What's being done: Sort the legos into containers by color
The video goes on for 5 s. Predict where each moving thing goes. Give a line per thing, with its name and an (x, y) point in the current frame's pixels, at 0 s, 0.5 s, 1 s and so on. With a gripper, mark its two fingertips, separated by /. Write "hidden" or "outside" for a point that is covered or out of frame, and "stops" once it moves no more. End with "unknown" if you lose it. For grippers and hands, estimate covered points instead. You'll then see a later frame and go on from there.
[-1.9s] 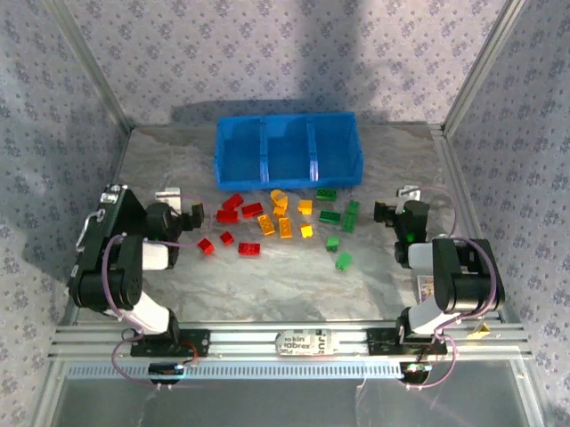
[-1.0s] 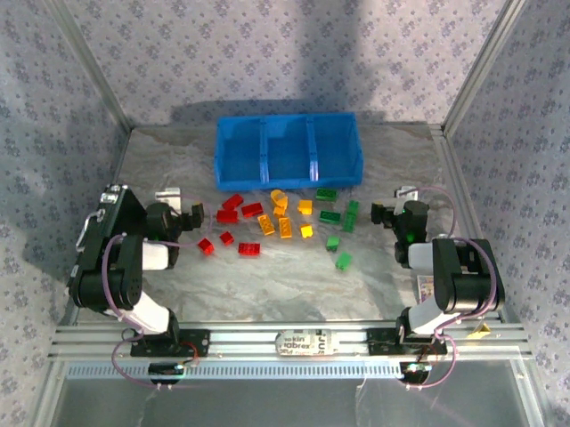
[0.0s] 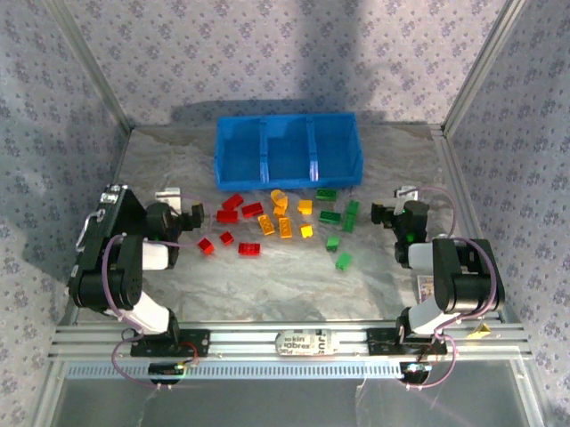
long red lego brick: (248, 249) (248, 249) (248, 249) hidden hidden hidden hidden hidden hidden hidden (248, 165)
robot's left gripper: (165, 206)/(195, 205) (162, 207)/(192, 204) (159, 186)/(188, 176) (233, 235)/(263, 239) (228, 255)/(256, 255) (236, 249)/(263, 248) (241, 249)/(262, 249) (244, 245)/(263, 245) (231, 196)/(250, 192) (223, 145)/(253, 139) (213, 195)/(245, 192)
robot's right gripper: (379, 203)/(410, 205) (379, 200)/(410, 201) (370, 178)/(399, 187) (349, 214)/(379, 217) (338, 227)/(363, 227) (339, 228)/(365, 227) (344, 225)/(370, 225) (349, 222)/(374, 224) (351, 221)/(377, 223) (349, 222)/(375, 224) (326, 234)/(350, 231)

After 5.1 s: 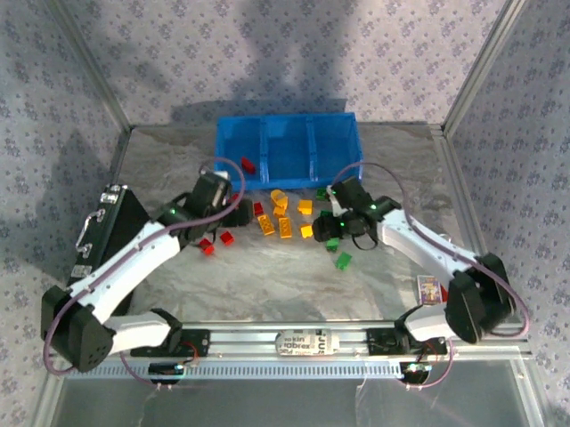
long yellow lego brick: (285, 228) (285, 228) (285, 228) (288, 230) (289, 201) (289, 160) (286, 142) stops
small green lego brick: (343, 261) (343, 261) (343, 261) (343, 261) (343, 261) (343, 261) (343, 261) (342, 262) hidden (326, 163) (330, 152)
robot's left gripper: (215, 211)/(246, 209) (209, 254)/(238, 251) (206, 257)/(235, 254) (207, 257)/(235, 254) (210, 250)/(238, 247) (228, 248)/(257, 249) (230, 242)/(257, 240) (208, 237)/(235, 231) (201, 240)/(229, 233) (193, 246)/(221, 239) (190, 252)/(218, 242)
robot's right gripper: (319, 233)/(340, 229) (278, 224)/(291, 220) (279, 227)/(293, 223) (285, 231)/(293, 229) (289, 182)/(296, 181) (294, 185)/(324, 179) (334, 250)/(362, 246) (335, 261)/(354, 261) (339, 215)/(349, 216) (319, 155)/(350, 157) (326, 194)/(357, 194)

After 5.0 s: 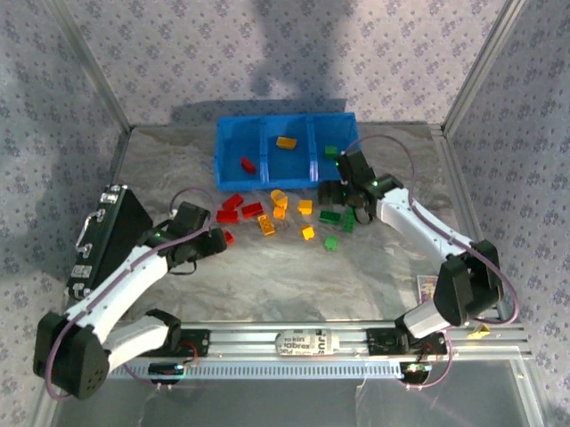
small red lego brick: hidden (206, 246) (208, 242) hidden (248, 156) (252, 146) stops
small yellow lego brick: (308, 233) (308, 233) (308, 233) (308, 233) (308, 233) (308, 234) (306, 235) hidden hidden (273, 149) (273, 149)
robot's left gripper: (190, 252)/(218, 243) (194, 251)/(216, 241) (202, 237)/(210, 234) (216, 153)/(226, 150) (213, 176)/(243, 173) (201, 247)/(228, 242) (195, 257)/(222, 252) (201, 251)/(227, 246) (211, 254)/(238, 252) (226, 245)/(252, 244) (220, 246)/(246, 244)
robot's right gripper: (326, 193)/(357, 193) (329, 230)/(358, 231) (329, 226)/(357, 228) (325, 231)/(353, 232) (317, 236)/(343, 234) (293, 231)/(314, 226) (302, 232)/(310, 230) (280, 154)/(307, 149) (304, 197)/(331, 191) (323, 240)/(347, 238) (323, 240)/(333, 239)

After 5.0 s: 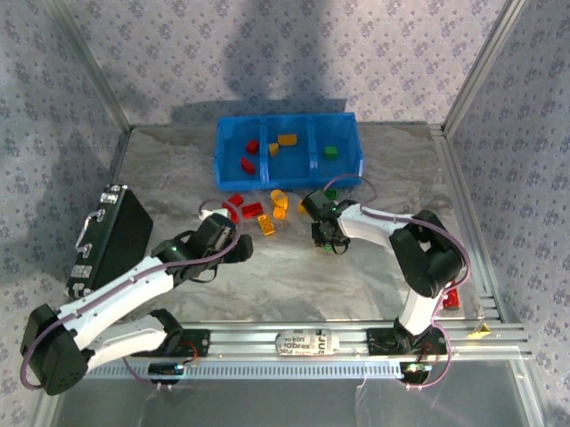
small green lego brick: (328, 246) hidden (328, 141) (332, 139) stops
long yellow lego brick: (265, 224) (265, 224) (265, 224) hidden (265, 224) (277, 195) hidden hidden hidden (285, 160) (285, 160)
robot's left gripper: (220, 246)/(246, 244) (221, 248)/(247, 246) (224, 248)/(250, 247) (240, 238)/(267, 235) (253, 225)/(276, 224) (264, 218)/(272, 218) (279, 136)/(307, 134) (280, 165)/(307, 175) (235, 202)/(263, 218) (194, 248)/(224, 245) (194, 252)/(223, 244)
robot's right gripper: (324, 240)/(333, 239) (333, 161)/(344, 162) (322, 173)/(353, 172) (344, 221)/(376, 223) (344, 224)/(375, 228) (349, 222)/(380, 227) (348, 224)/(379, 229) (348, 227)/(379, 232) (351, 227)/(382, 232) (341, 231)/(372, 234) (331, 231)/(362, 231)

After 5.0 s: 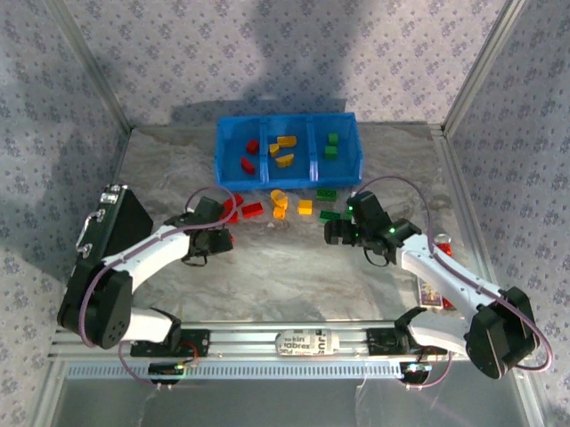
small red lego brick: (226, 238) hidden (235, 229) (237, 229) (240, 202) (243, 166) (244, 176) stops
small yellow lego brick: (305, 207) (305, 207) (305, 207) (305, 207) (305, 207) (305, 207) (305, 207) (305, 207) (305, 207) hidden (297, 170)
robot's left gripper: (194, 252)/(223, 244) (208, 242)/(235, 236) (219, 226)/(242, 222) (230, 228)/(242, 226) (235, 206)/(245, 205) (227, 162)/(257, 158) (214, 237)/(244, 234) (208, 268)/(236, 264) (206, 266)/(235, 262) (208, 261)/(237, 257) (220, 252)/(249, 251)
robot's right gripper: (331, 231)/(362, 231) (330, 233)/(361, 233) (330, 232)/(361, 233) (332, 231)/(363, 232) (333, 231)/(363, 232) (333, 226)/(364, 228) (311, 219)/(337, 217) (294, 205)/(314, 203) (302, 209)/(313, 207) (280, 154)/(310, 150) (316, 190)/(344, 186)

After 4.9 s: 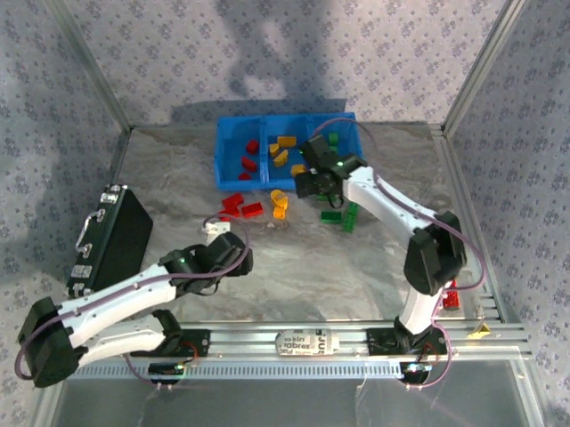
long green lego brick: (331, 217) (331, 217) (330, 218) (331, 214) (333, 191) (334, 160) (333, 163) stops
robot's left gripper: (215, 257)/(245, 256) (223, 242)/(252, 240) (215, 251)/(243, 248) (215, 252)/(243, 248) (213, 251)/(241, 248) (210, 253)/(238, 249) (209, 235)/(235, 228) (215, 216)/(240, 212) (218, 210)/(242, 208) (224, 214)/(247, 214) (229, 215)/(248, 217)
robot's right gripper: (305, 187)/(334, 182) (318, 217)/(347, 211) (315, 217)/(342, 213) (318, 219)/(336, 217) (327, 172)/(346, 172) (322, 164)/(352, 162) (328, 190)/(359, 187) (328, 207)/(358, 206) (328, 211)/(357, 210) stops

